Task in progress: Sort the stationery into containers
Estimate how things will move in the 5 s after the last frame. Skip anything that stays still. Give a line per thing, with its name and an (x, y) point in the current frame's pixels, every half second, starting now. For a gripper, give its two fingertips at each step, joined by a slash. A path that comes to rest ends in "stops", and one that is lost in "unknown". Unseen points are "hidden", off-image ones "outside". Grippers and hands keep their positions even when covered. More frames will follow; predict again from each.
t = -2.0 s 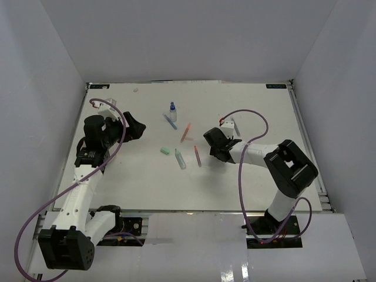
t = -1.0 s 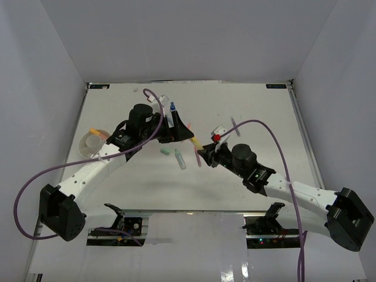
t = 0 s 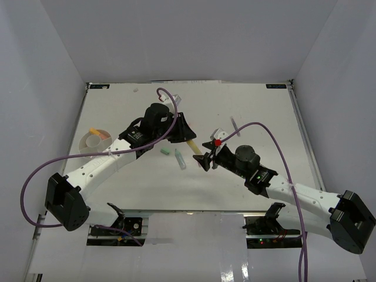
yellow highlighter: (193, 145) (136, 126) (108, 126) (100, 133) (99, 134) (99, 134) (98, 134) (97, 134) (93, 134) hidden hidden
robot's left gripper: (192, 135)/(195, 135) (133, 114)/(137, 113) (92, 118)/(96, 115) (92, 126)/(96, 123) (93, 128)/(97, 125) (92, 130)/(97, 126) (83, 133)/(98, 122) (81, 134)/(96, 123) (79, 125)/(95, 112) (114, 119)/(131, 113) (122, 124)/(138, 119)
robot's right gripper: (193, 155)/(202, 144) (193, 157)/(205, 143) (196, 161)/(208, 147) (198, 161)/(210, 147) (199, 161)/(212, 147) (199, 160)/(212, 147) (200, 161)/(213, 148) (200, 161)/(213, 148) (197, 161)/(210, 147) (178, 165)/(191, 151) (180, 170)/(191, 161)

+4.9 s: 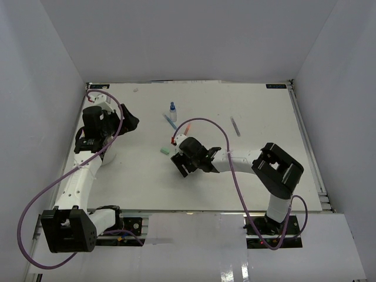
green highlighter: (180, 159) (181, 159) (182, 155) (186, 145) (187, 142) (188, 141) (189, 139) (192, 140) stops
robot's left gripper: (121, 124)/(138, 119) (125, 124)/(141, 119) (143, 133)/(157, 129) (172, 137)/(182, 135) (183, 134)/(188, 133) (186, 132)/(189, 132) (190, 131)/(192, 133) (194, 131)/(196, 134) (195, 134)/(196, 136) (195, 134)/(196, 137) (193, 133)/(196, 140)
robot's right gripper: (181, 171)/(191, 161) (183, 166)/(188, 162) (189, 165)/(192, 162) (188, 151)/(191, 148) (188, 149)/(191, 146) (186, 153)/(194, 146) (194, 154)/(203, 139) (188, 157)/(192, 141) (186, 154)/(188, 140) (185, 149)/(186, 142) (185, 148)/(186, 145)

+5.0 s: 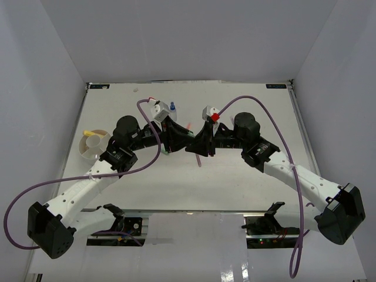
green highlighter: (193, 140) (203, 138) (212, 142) (217, 145) (218, 147) (218, 147) (216, 148) (201, 146) (183, 141) (176, 133) (174, 128)
green highlighter cap: (165, 151) (165, 151) (165, 151) (165, 151) (165, 151) (165, 150) (164, 146) (167, 126) (168, 115) (169, 117) (171, 118)
robot's left gripper: (194, 134)/(196, 139) (180, 124)/(192, 135) (162, 147)/(179, 141) (158, 152)/(170, 144) (159, 152)/(168, 144) (160, 153)/(166, 147) (162, 152)/(165, 148) (164, 120)/(168, 118) (163, 108)/(167, 107) (167, 111)/(171, 111) (168, 109)/(172, 109)
robot's right gripper: (185, 148)/(186, 145) (197, 145)/(198, 142) (207, 147)/(209, 144) (211, 152)/(213, 149) (212, 152)/(214, 150) (212, 152)/(214, 149) (211, 153)/(213, 151) (195, 153)/(197, 150) (176, 150)/(178, 148) (170, 138)/(173, 135) (169, 135)/(171, 133)

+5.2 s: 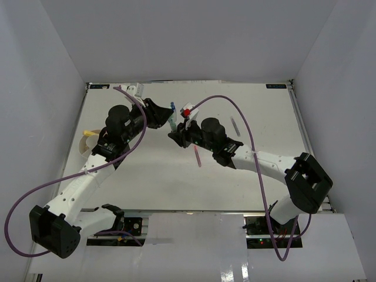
green highlighter: (173, 127) (173, 126) (173, 123) (173, 122) (173, 122) (173, 122) (173, 122) (173, 121) (173, 120) (174, 119) (175, 117)
robot's right gripper: (169, 134)/(171, 132) (169, 133)/(171, 131) (168, 129)/(171, 127) (168, 127)/(170, 125) (169, 126)/(171, 124) (167, 129)/(169, 126) (167, 128)/(169, 126) (168, 128)/(170, 126) (169, 126)/(171, 124) (170, 124)/(172, 122) (170, 123)/(173, 120)

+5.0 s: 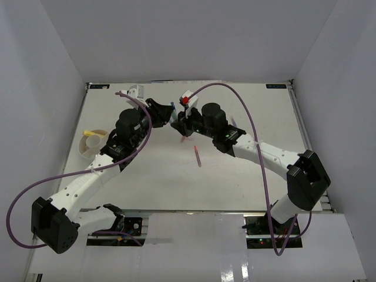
green highlighter: (175, 117) (175, 113) (175, 111) (179, 112) hidden (164, 124) (139, 124) hidden hidden hidden hidden
robot's left gripper: (171, 110)/(175, 109) (172, 107)/(175, 106) (170, 104)/(174, 103) (175, 104)/(179, 104) (178, 112)/(182, 112) (169, 115)/(174, 115) (107, 114)/(111, 111) (84, 118)/(88, 115) (86, 123)/(90, 120) (90, 130)/(94, 127) (91, 132)/(95, 128)
robot's right gripper: (170, 123)/(173, 120) (170, 118)/(172, 116) (169, 117)/(171, 115) (173, 119)/(175, 116) (170, 122)/(180, 110) (179, 139)/(191, 124) (196, 152)/(209, 138) (201, 154)/(214, 140) (202, 154)/(215, 141) stops

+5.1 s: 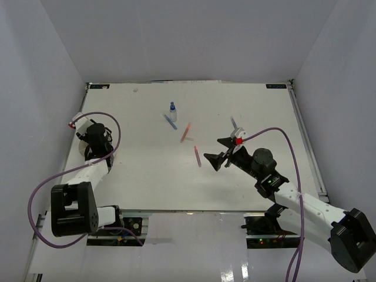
purple pen: (236, 126) (236, 126) (236, 126) (236, 126) hidden (231, 131) (204, 136) (192, 139) (189, 140) (182, 140) hidden
robot's left gripper: (90, 133)/(96, 127) (81, 127)/(95, 114) (94, 114)/(112, 105) (125, 126)/(139, 122) (128, 126)/(142, 123) (137, 128)/(151, 125) (166, 135)/(179, 133) (181, 132)/(193, 131) (190, 131)/(192, 131) (176, 128)/(178, 128) (110, 126)/(112, 125)
robot's right gripper: (204, 153)/(217, 139) (206, 152)/(219, 139) (220, 133)/(238, 128) (233, 127)/(248, 127) (234, 130)/(242, 130) (237, 134)/(238, 134) (202, 142)/(203, 141) (193, 143)/(194, 142) (193, 144)/(194, 143) (190, 151)/(202, 139) (195, 155)/(207, 143)

